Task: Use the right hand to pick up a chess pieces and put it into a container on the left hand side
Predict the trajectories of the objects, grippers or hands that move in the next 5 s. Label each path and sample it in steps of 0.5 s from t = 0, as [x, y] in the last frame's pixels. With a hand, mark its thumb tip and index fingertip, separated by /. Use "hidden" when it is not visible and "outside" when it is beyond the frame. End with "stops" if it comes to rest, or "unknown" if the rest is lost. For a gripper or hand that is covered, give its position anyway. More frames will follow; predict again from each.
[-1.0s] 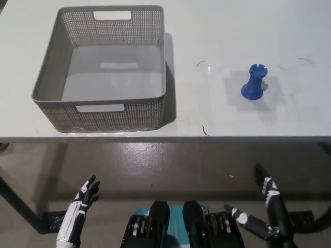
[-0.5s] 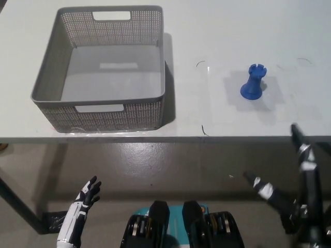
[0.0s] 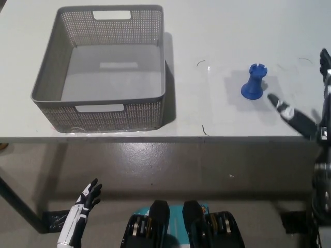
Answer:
blue chess rook: [254, 83] [254, 83] [254, 83] [255, 83] [266, 86] [269, 88] [247, 34] [171, 1] [106, 11] [108, 31] [115, 44]
left robot hand: [100, 200]/[97, 179] [100, 204]/[97, 183] [101, 204]/[98, 183] [101, 204]/[99, 183] [100, 201]/[98, 181] [101, 198]/[98, 178] [101, 198]/[98, 178] [103, 199]/[100, 179] [107, 198]/[104, 178] [110, 195]/[109, 175] [110, 195]/[110, 175]
right robot hand: [269, 96]/[324, 50] [252, 67]/[291, 37] [233, 67]/[266, 44] [230, 76]/[261, 54] [264, 71]/[270, 66] [269, 69]/[277, 67] [247, 17]/[255, 12] [167, 0]/[177, 0] [92, 1]/[104, 0] [94, 9]/[102, 2] [102, 28]/[110, 7]

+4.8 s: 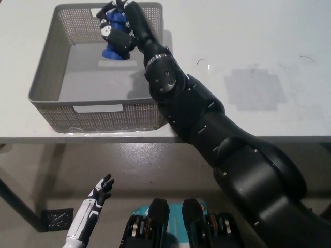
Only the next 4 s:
blue chess rook: [116, 37] [113, 55] [112, 64] [119, 60] [129, 54] [138, 48] [141, 45] stops
left robot hand: [110, 195]/[110, 175] [111, 195]/[111, 175] [111, 195]/[111, 175] [111, 196]/[111, 176] [110, 197]/[110, 177] [104, 199]/[104, 179] [96, 201]/[95, 181] [93, 199]/[92, 178] [93, 193]/[91, 173]
right robot hand: [103, 20]/[107, 5] [102, 40]/[115, 9] [104, 34]/[125, 7] [125, 6]/[155, 0] [179, 35]/[216, 11] [226, 127]/[258, 78] [232, 203]/[260, 165] [233, 217]/[258, 181] [231, 211]/[253, 176]

